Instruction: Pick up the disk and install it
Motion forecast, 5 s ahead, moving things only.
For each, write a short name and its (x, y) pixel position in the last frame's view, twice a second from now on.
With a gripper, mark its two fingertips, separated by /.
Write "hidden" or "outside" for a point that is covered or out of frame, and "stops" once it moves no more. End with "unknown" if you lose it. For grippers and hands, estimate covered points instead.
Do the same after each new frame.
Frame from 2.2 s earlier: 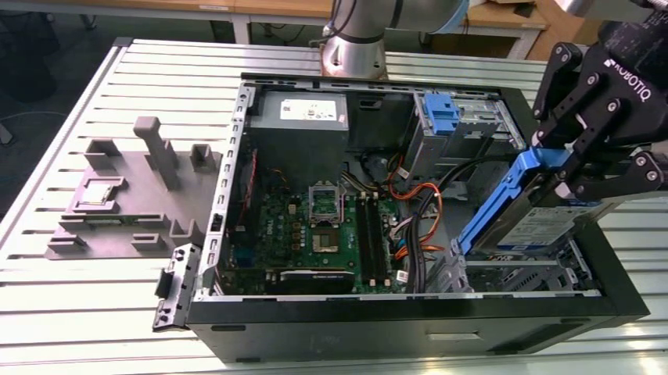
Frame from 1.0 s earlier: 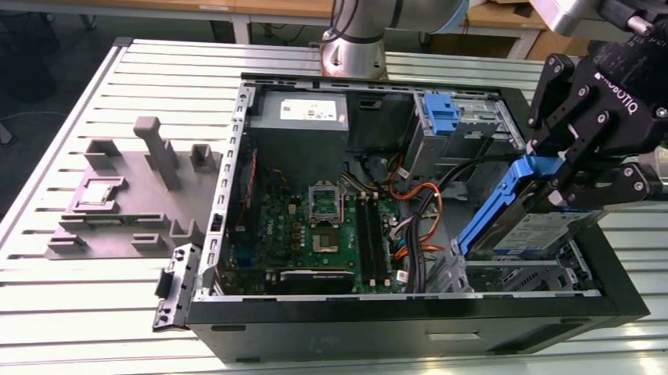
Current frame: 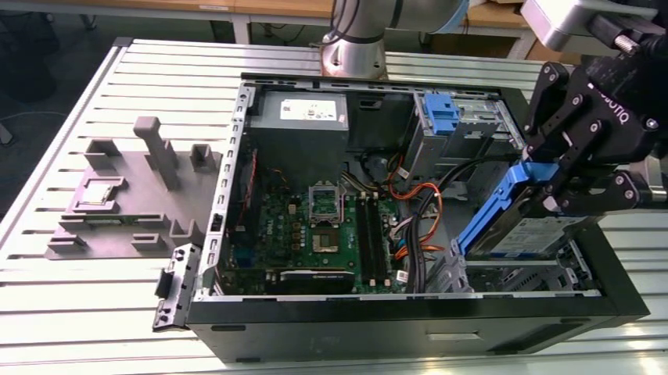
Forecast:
hard disk in blue caddy: (534, 215) (534, 215) (532, 217) (529, 221) (526, 226) (523, 230) (519, 234) (515, 240) (510, 245) stops
gripper: (520, 184)/(531, 209) (520, 185)/(530, 210) (519, 185)/(529, 210) (517, 188)/(527, 213) (513, 195)/(523, 220) (509, 202)/(518, 226) (505, 208)/(514, 232) (502, 213)/(510, 238) (499, 219)/(507, 243) stops

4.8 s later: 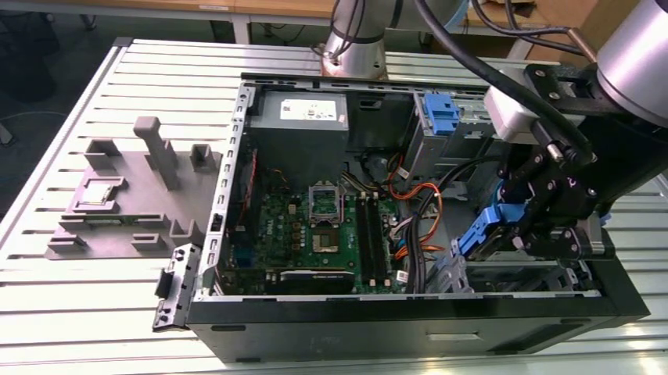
hard disk in blue caddy: (508, 247) (508, 247) (508, 247) (503, 252) (490, 265) (484, 271) stops
gripper: (497, 222)/(505, 246) (497, 221)/(506, 246) (496, 218)/(507, 249) (496, 218)/(507, 249) (496, 218)/(507, 249) (496, 214)/(509, 252) (496, 218)/(507, 251) (497, 232)/(500, 243) (498, 237)/(498, 237) stops

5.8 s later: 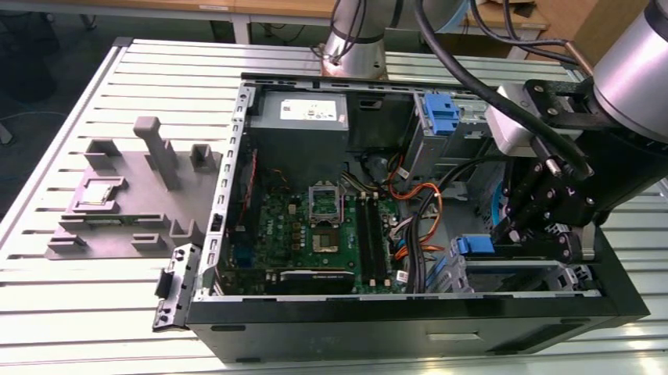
gripper: (502, 238)/(503, 238) (504, 237)/(504, 237) (508, 234)/(508, 234) (511, 233)/(511, 233) (518, 233)/(518, 233) stops

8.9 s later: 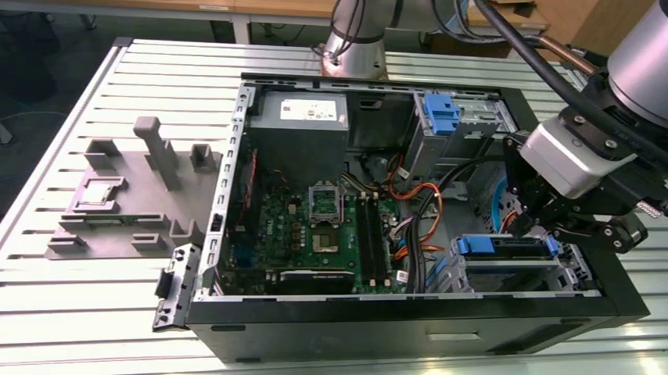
gripper: (520, 229)/(520, 229) (526, 222)/(526, 222) (529, 219)/(529, 219) (529, 219)/(529, 219) (529, 219)/(529, 219) (529, 219)/(529, 219) (528, 219)/(528, 219) (529, 219)/(529, 219) (533, 216)/(533, 216) (537, 211)/(537, 211) (539, 210)/(539, 210)

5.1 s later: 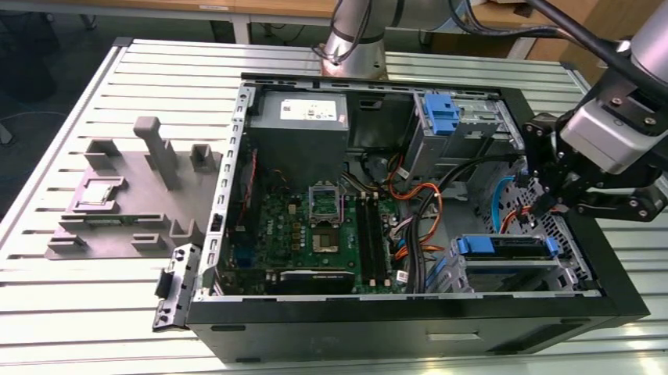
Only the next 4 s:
gripper: (540, 210)/(540, 210) (546, 210)/(546, 210) (552, 209)/(552, 209) (555, 209)/(555, 209) stops

